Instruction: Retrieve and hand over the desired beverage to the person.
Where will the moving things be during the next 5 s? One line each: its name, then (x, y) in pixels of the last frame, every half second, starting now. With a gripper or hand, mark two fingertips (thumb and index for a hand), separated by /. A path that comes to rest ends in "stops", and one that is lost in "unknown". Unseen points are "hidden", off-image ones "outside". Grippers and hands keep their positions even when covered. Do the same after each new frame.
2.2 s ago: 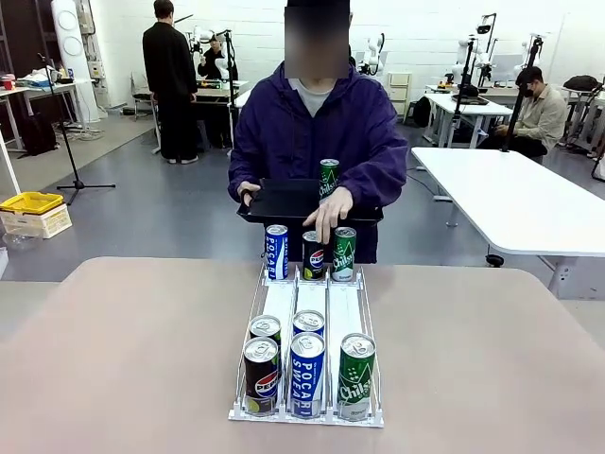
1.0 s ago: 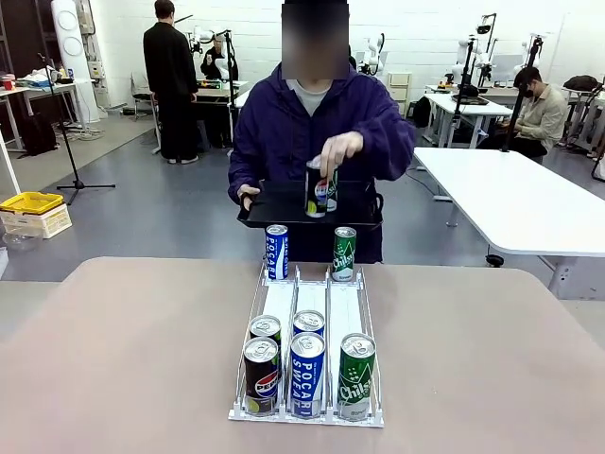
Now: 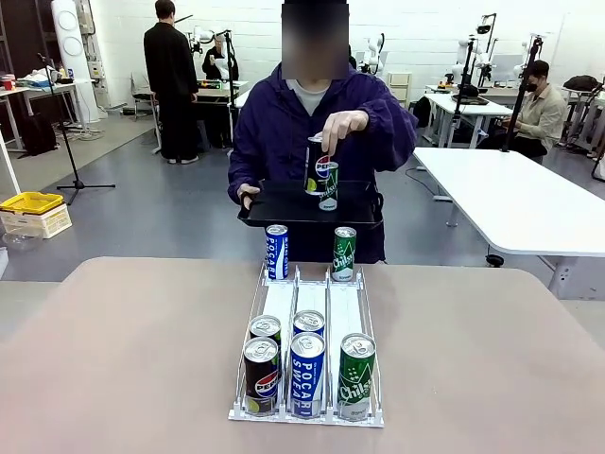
black Pepsi can: (318, 166) (314, 218) (313, 252) stops
hand on the right: (317, 137)/(325, 151) (311, 190)/(321, 208) (307, 225)/(318, 243) (312, 222)/(325, 240) (352, 203)/(359, 222) (367, 195)/(372, 216) (367, 193)/(373, 213) (372, 189)/(378, 209) (377, 185)/(382, 206) stops
robot's left gripper: outside outside outside outside outside (105, 207)/(63, 212) (191, 279)/(134, 278) (205, 282)/(150, 282) (202, 280)/(147, 280) (235, 315)/(174, 313) (274, 343)/(215, 334)

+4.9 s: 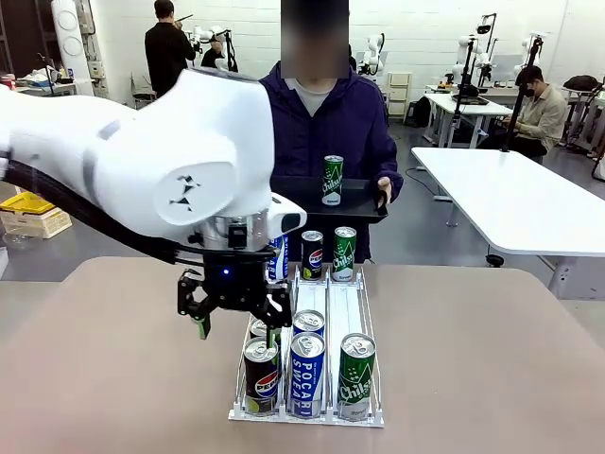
black Pepsi can: (261, 376) (261, 376) (261, 376) (261, 376) (261, 376) (261, 376) (261, 376) (259, 376) (256, 375) (253, 366) (236, 323)
black Pepsi can: (266, 352) (266, 352) (266, 352) (266, 352) (266, 352) (266, 352) (266, 352) (266, 352) (266, 352) (265, 355) (261, 373)
robot's left gripper: (269, 344)/(209, 335) (286, 334)/(230, 329) (282, 353)/(226, 347) (284, 355)/(229, 351) (284, 352)/(229, 348) (282, 354)/(227, 350) (279, 357)/(224, 354) (269, 362)/(235, 360) (267, 359)/(243, 358) (272, 360)/(239, 358) (265, 325)/(227, 317)

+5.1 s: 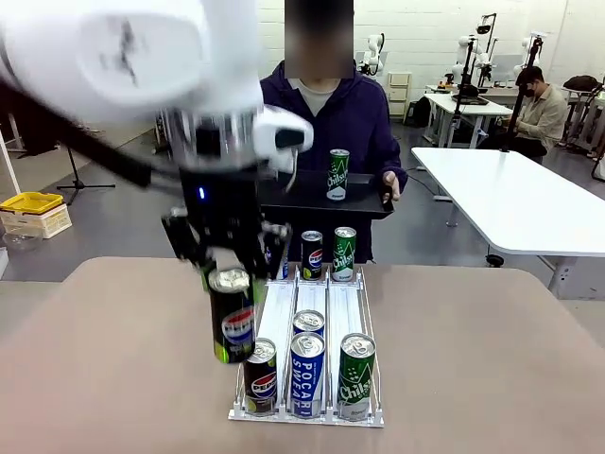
black Pepsi can: (233, 315) (263, 229) (306, 172) (322, 179) (323, 182) (317, 179) (309, 176) (286, 189) (273, 198) stops
green Chilsung can: (337, 175) (339, 174) (342, 183) (342, 205) (337, 213) (338, 212) (340, 211) (343, 211) stops
black serving tray: (317, 195) (316, 195) (318, 205) (314, 230) (310, 238) (312, 238) (315, 236) stops
hand on the left: outside outside (244, 185)/(239, 203) (230, 208)/(227, 230) (222, 218)/(219, 241) (222, 219)/(220, 242) (225, 219)/(223, 241) (227, 216)/(225, 239) stops
hand on the right: (386, 178)/(388, 201) (390, 172)/(392, 203) (395, 178)/(399, 215) (396, 201)/(404, 239) (395, 205)/(402, 246) (396, 204)/(403, 245) (398, 202)/(406, 244) (402, 204)/(408, 245) stops
robot's left gripper: (259, 307)/(219, 298) (269, 192)/(231, 185) (326, 145)/(291, 143) (342, 160)/(308, 157) (343, 160)/(308, 157) (343, 160)/(308, 157) (328, 157)/(296, 153) (281, 160)/(252, 156) (290, 182)/(263, 178) stops

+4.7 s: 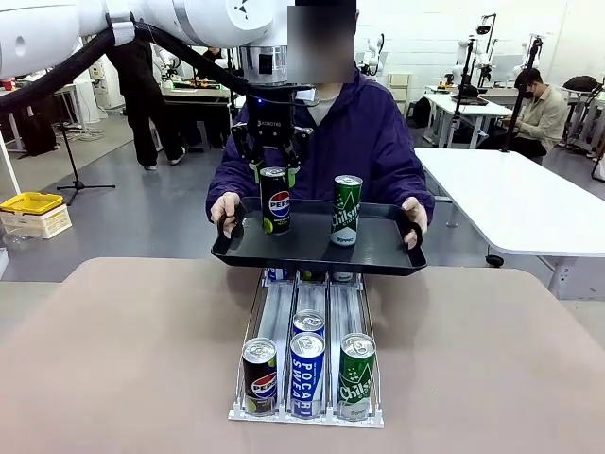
black Pepsi can: (275, 201) (275, 201) (275, 204) (275, 213) (275, 220) (276, 214) (280, 198) (295, 185) (320, 175) (387, 173) (453, 171)
green Chilsung can: (345, 211) (346, 209) (346, 207) (345, 208) (344, 208) (345, 202) (345, 188) (353, 177) (368, 166) (407, 161) (446, 156)
black serving tray: (319, 236) (320, 235) (320, 234) (319, 234) (319, 233) (319, 228) (321, 212) (330, 199) (348, 188) (395, 183) (442, 177)
hand on the left: (231, 214)/(228, 236) (232, 214)/(230, 236) (232, 213)/(230, 235) (232, 213)/(230, 235) (232, 212)/(231, 235) (233, 207)/(232, 229) (237, 192)/(235, 210) (250, 183)/(248, 201) (276, 177)/(273, 193) (353, 183)/(348, 195) (429, 189)/(424, 197)
hand on the right: (404, 205)/(410, 246) (404, 203)/(411, 244) (403, 202)/(411, 242) (401, 203)/(410, 242) (400, 203)/(408, 241) (399, 199)/(407, 236) (396, 185)/(404, 221) (397, 176)/(408, 206) (401, 168)/(414, 191) (422, 163)/(427, 178) (442, 157)/(440, 165)
robot's left gripper: (289, 185)/(262, 181) (289, 185)/(262, 181) (289, 189)/(262, 186) (288, 200)/(262, 196) (294, 201)/(258, 195) (297, 198)/(255, 191) (267, 182)/(229, 171) (162, 226)/(135, 208) (143, 235)/(117, 220) stops

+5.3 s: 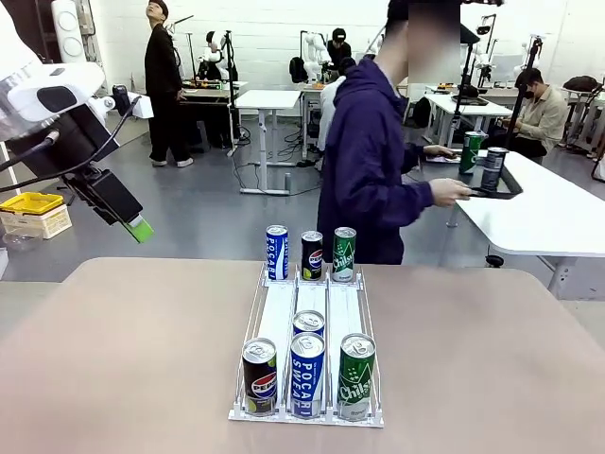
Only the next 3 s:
black Pepsi can: (493, 169) (530, 187) (551, 198) (556, 201) stops
green Chilsung can: (470, 153) (498, 170) (517, 180) (521, 183) stops
black serving tray: (470, 174) (504, 192) (526, 200) (530, 203) stops
hand on the left: (475, 192)/(469, 199) (524, 209)/(514, 218) (555, 223)/(551, 233) (560, 226)/(559, 236) stops
hand on the right: (455, 154)/(448, 157) (474, 170)/(467, 174) (491, 178)/(484, 181) (496, 181)/(489, 183) stops
robot's left gripper: (144, 236)/(118, 221) (80, 187)/(59, 182) outside outside stops

